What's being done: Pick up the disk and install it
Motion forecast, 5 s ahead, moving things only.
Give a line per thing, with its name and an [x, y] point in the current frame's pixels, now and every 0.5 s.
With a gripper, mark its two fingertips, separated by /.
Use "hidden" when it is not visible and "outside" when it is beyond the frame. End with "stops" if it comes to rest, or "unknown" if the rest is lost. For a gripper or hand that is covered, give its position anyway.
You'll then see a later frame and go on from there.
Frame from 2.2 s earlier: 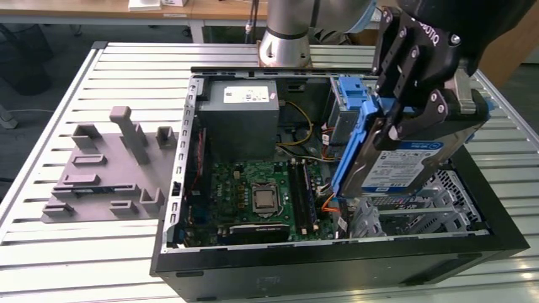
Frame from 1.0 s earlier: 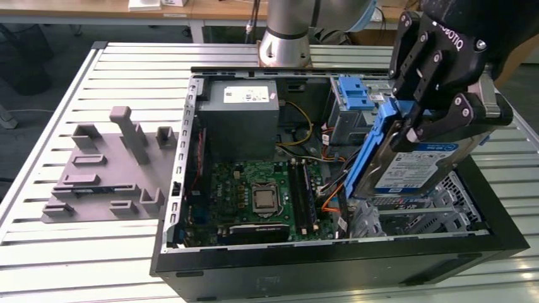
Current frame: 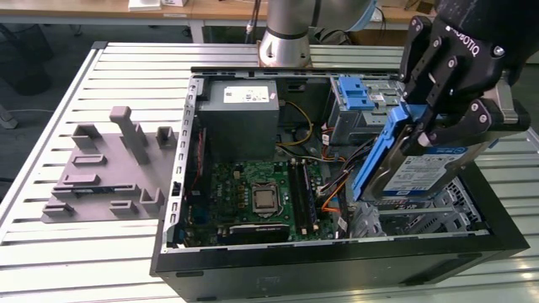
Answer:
hard disk in blue caddy: [430, 155] [439, 156] [446, 157] [451, 158] [451, 160] [451, 162] [449, 164] [448, 165] [446, 167] stops
gripper: [402, 130]/[411, 150] [411, 130]/[420, 150] [418, 131]/[428, 150] [424, 132]/[434, 152] [425, 133]/[435, 153] [425, 135]/[435, 154] [424, 137]/[435, 157] [423, 139]/[434, 159] [422, 141]/[432, 161] [420, 143]/[430, 163] [419, 145]/[429, 164]

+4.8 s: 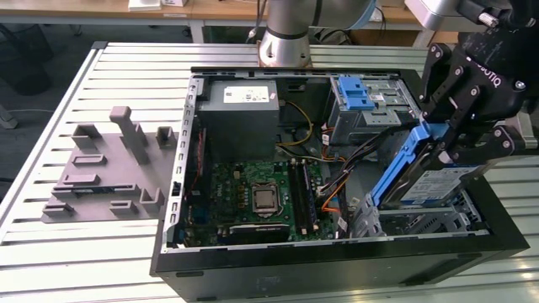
hard disk in blue caddy: [444, 169] [442, 170] [441, 171] [440, 173] [438, 174] [437, 175] [436, 176] [435, 178] [433, 179] stops
gripper: [420, 144]/[430, 164] [419, 146]/[428, 165] [417, 148]/[427, 167] [416, 150]/[425, 169] [415, 152]/[424, 171] [414, 153]/[423, 172] [413, 154]/[422, 174] [412, 156]/[421, 175] [410, 158]/[419, 177] [408, 161]/[417, 180] [407, 162]/[416, 181]

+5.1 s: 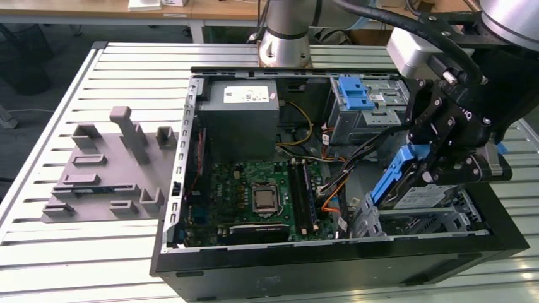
hard disk in blue caddy: [430, 182] [407, 204] [398, 213] stops
gripper: [407, 162]/[416, 181] [407, 162]/[416, 182] [406, 160]/[417, 184] [406, 166]/[413, 183] [408, 174]/[409, 177] [408, 175]/[408, 176] [408, 176]/[408, 176] [408, 176]/[408, 176] [412, 176]/[412, 176] [425, 174]/[425, 174] [435, 172]/[435, 172]

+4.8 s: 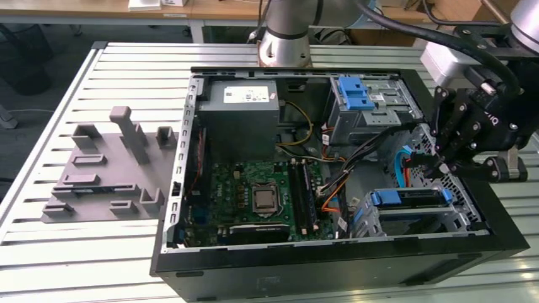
gripper: [433, 173]/[433, 173] [437, 170]/[437, 171] [440, 167]/[440, 168] [439, 164]/[439, 164] [438, 162]/[439, 162] [437, 159]/[438, 160] [436, 156]/[436, 156] [434, 156]/[435, 157] [434, 156]/[434, 157] stops

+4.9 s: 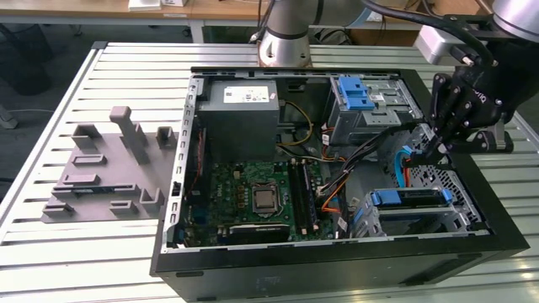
gripper: [432, 155]/[433, 155] [429, 152]/[431, 156] [426, 150]/[430, 158] [426, 151]/[430, 159] [426, 153]/[431, 161] [425, 155]/[430, 163] [425, 156]/[430, 164] [427, 158]/[429, 162] [426, 159]/[428, 162] [425, 158]/[426, 161] [424, 162]/[425, 166]

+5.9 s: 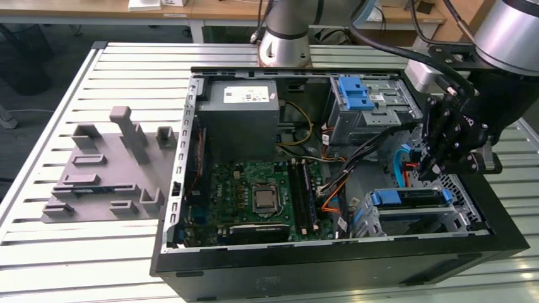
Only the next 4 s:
gripper: [427, 172]/[429, 176] [427, 174]/[429, 178] [428, 174]/[429, 178] [428, 176]/[430, 180] [427, 178]/[429, 182] [426, 180]/[428, 184] stops

